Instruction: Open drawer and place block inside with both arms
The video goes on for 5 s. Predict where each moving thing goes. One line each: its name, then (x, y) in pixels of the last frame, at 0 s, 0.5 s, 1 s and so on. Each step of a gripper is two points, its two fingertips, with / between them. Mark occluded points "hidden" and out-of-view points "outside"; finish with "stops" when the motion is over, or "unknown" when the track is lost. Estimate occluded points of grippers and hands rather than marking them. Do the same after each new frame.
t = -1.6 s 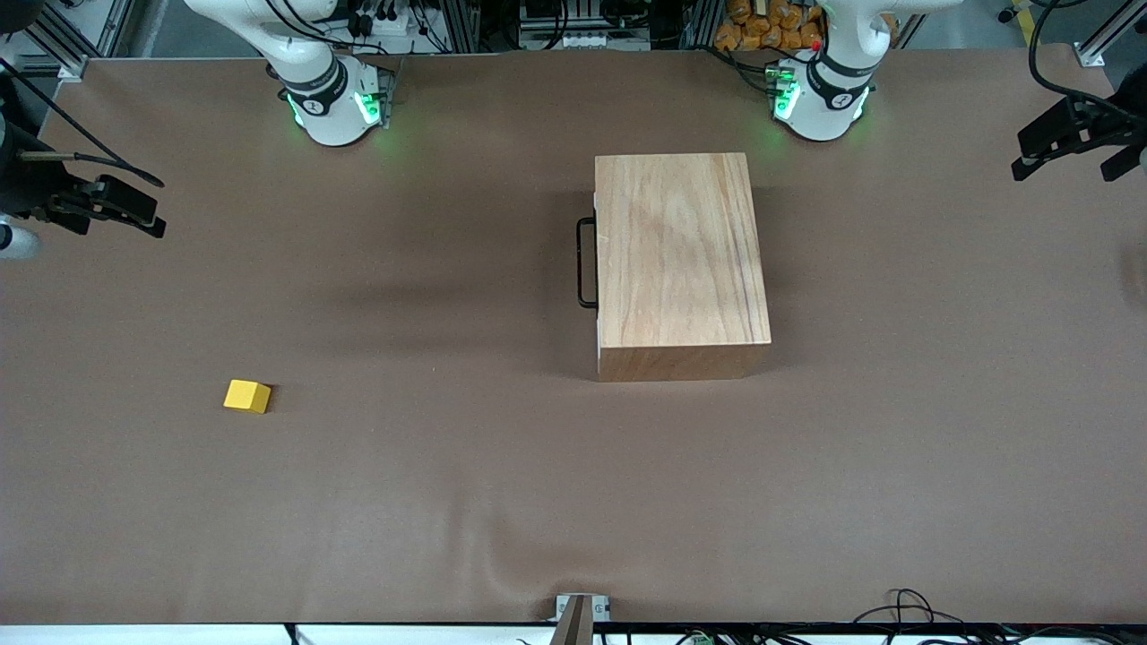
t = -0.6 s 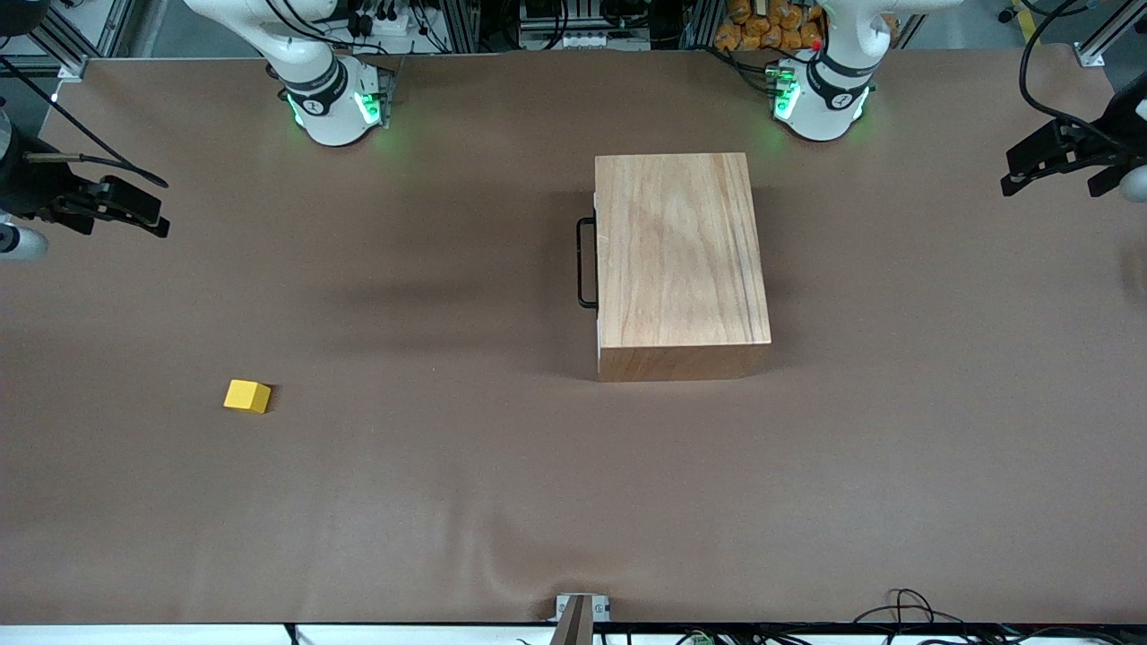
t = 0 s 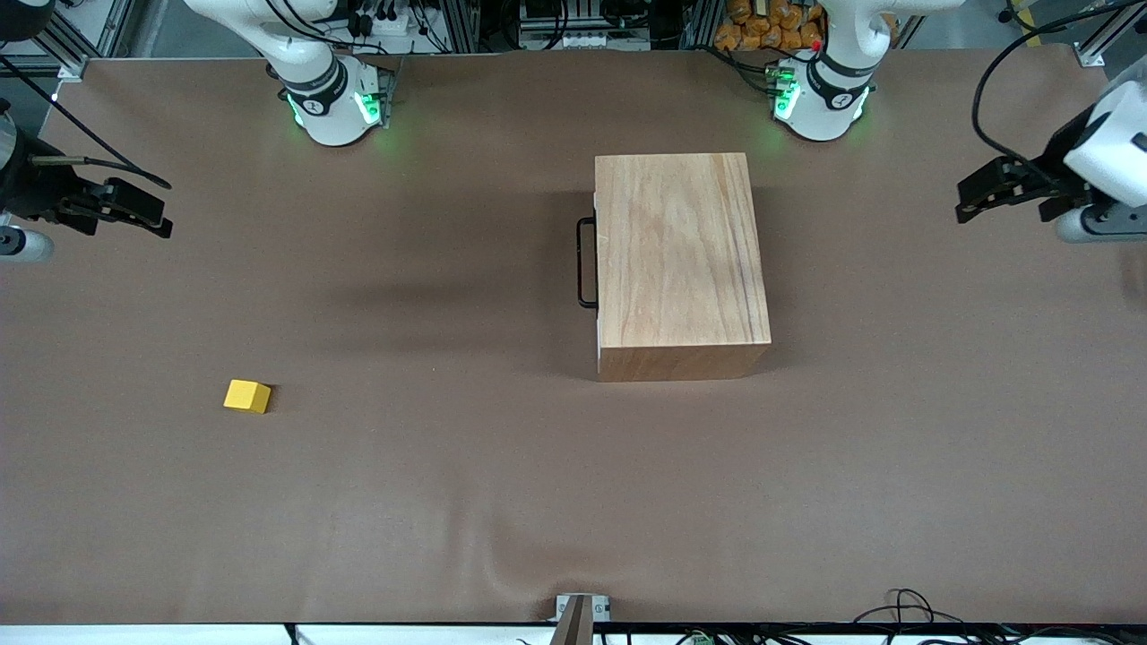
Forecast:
robot's left gripper: (963, 216)/(1040, 213) (840, 238)/(913, 226) (663, 278)/(725, 258) (558, 274)/(617, 263) (535, 277)/(587, 268) (539, 267)/(590, 258) (539, 263)/(587, 255) (536, 259)/(583, 252) (538, 260)/(583, 254) (533, 260)/(579, 255) (522, 261)/(568, 258)
robot's right gripper: (98, 228)/(167, 231) (98, 228)/(167, 231) (102, 230)/(170, 232) (101, 230)/(168, 233) (100, 230)/(167, 233) (100, 230)/(167, 233) (100, 230)/(168, 234) (95, 232)/(162, 236) (120, 269)/(182, 273) (147, 300)/(206, 304) (156, 306)/(213, 310)

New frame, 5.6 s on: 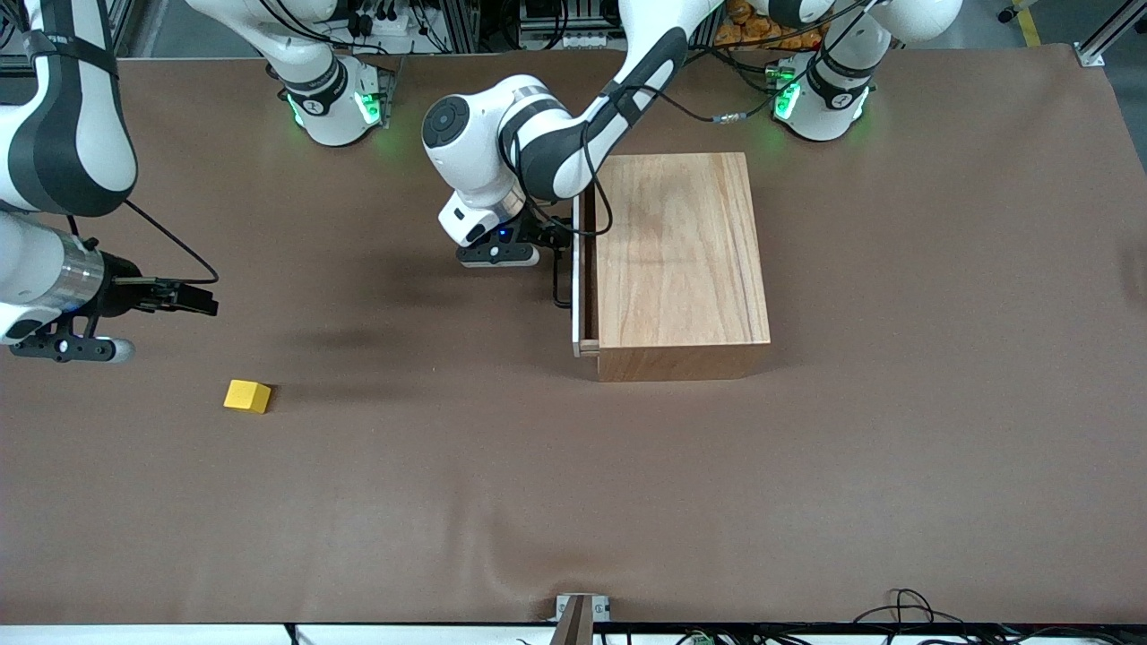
yellow block: (247, 396) (247, 396) (247, 396) (247, 396) (247, 396) (247, 396) (247, 396) (245, 394) (238, 388) (250, 368) (342, 337)
wooden drawer with black handle: (645, 265) (629, 265) (616, 265) (601, 265) (590, 265) (581, 265) stops
robot's left gripper: (511, 254)/(557, 253) (494, 255)/(541, 256) (482, 250)/(530, 253) (467, 247)/(515, 252) (456, 247)/(505, 253) (442, 240)/(491, 248) (460, 227)/(511, 234) (509, 220)/(564, 221) (605, 232)/(673, 221) (786, 219)/(866, 198) (972, 191)/(1058, 174)
robot's right gripper: (156, 306)/(213, 309) (155, 306)/(212, 308) (141, 309)/(198, 310) (159, 331)/(213, 331) (187, 361)/(235, 362) (202, 389)/(249, 391) (220, 396)/(264, 397) (232, 397)/(263, 398) (230, 394)/(257, 394) (235, 372)/(265, 367) (331, 343)/(363, 332)

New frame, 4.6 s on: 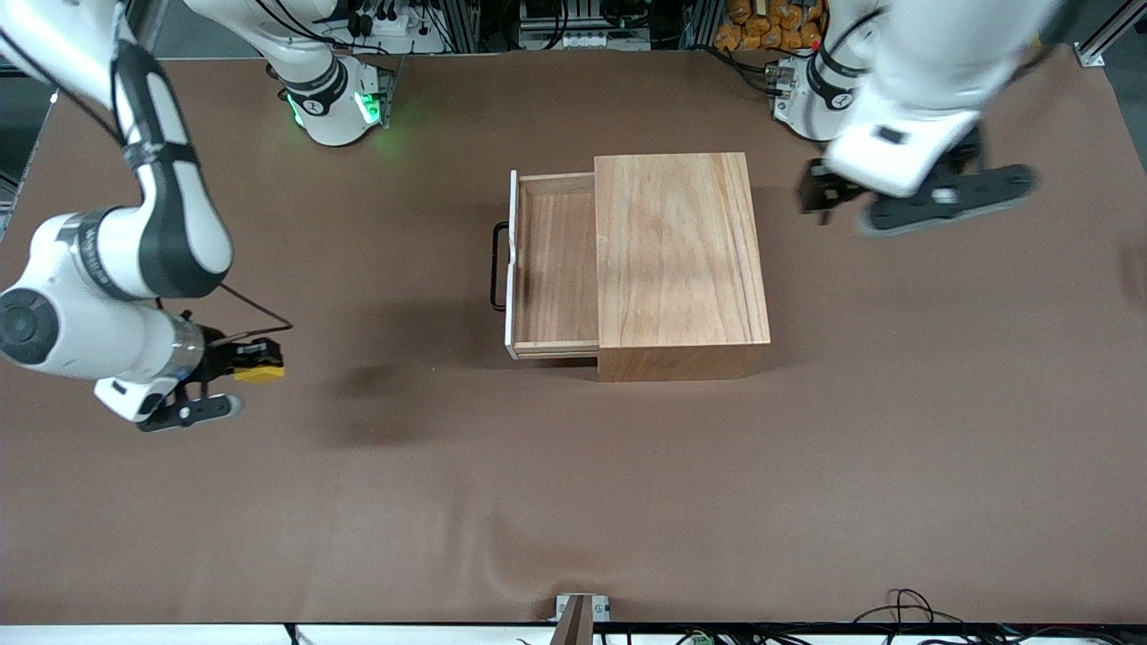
yellow block: (258, 364) (361, 331) (450, 294) (529, 260) (545, 265) (556, 269) (556, 276) stops
robot's left gripper: (828, 217)/(911, 196) (994, 186)/(1079, 172) (1027, 178)/(1103, 167) (1025, 190)/(1100, 184) (990, 191)/(1067, 188) (992, 194)/(1068, 192) (992, 194)/(1069, 192) (1002, 192)/(1079, 188) (1012, 187)/(1089, 182) stops
robot's right gripper: (249, 367)/(280, 360) (351, 337)/(383, 327) (444, 301)/(478, 292) (503, 276)/(536, 269) (526, 276)/(557, 269) (534, 280)/(564, 273) (524, 281)/(574, 269) (478, 293)/(533, 284) (316, 319)/(377, 310) (170, 277)/(235, 265) (105, 211)/(173, 203)

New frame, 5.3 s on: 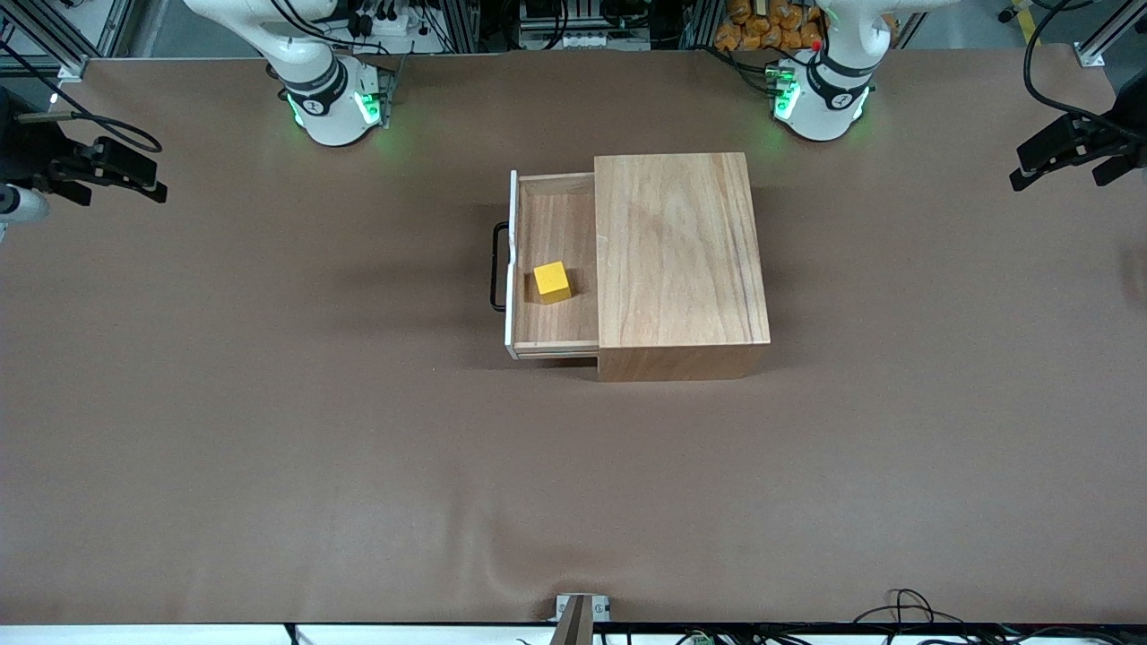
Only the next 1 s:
robot's right gripper: (93, 199)/(163, 196) (69, 212)/(140, 211) (69, 208)/(140, 208)

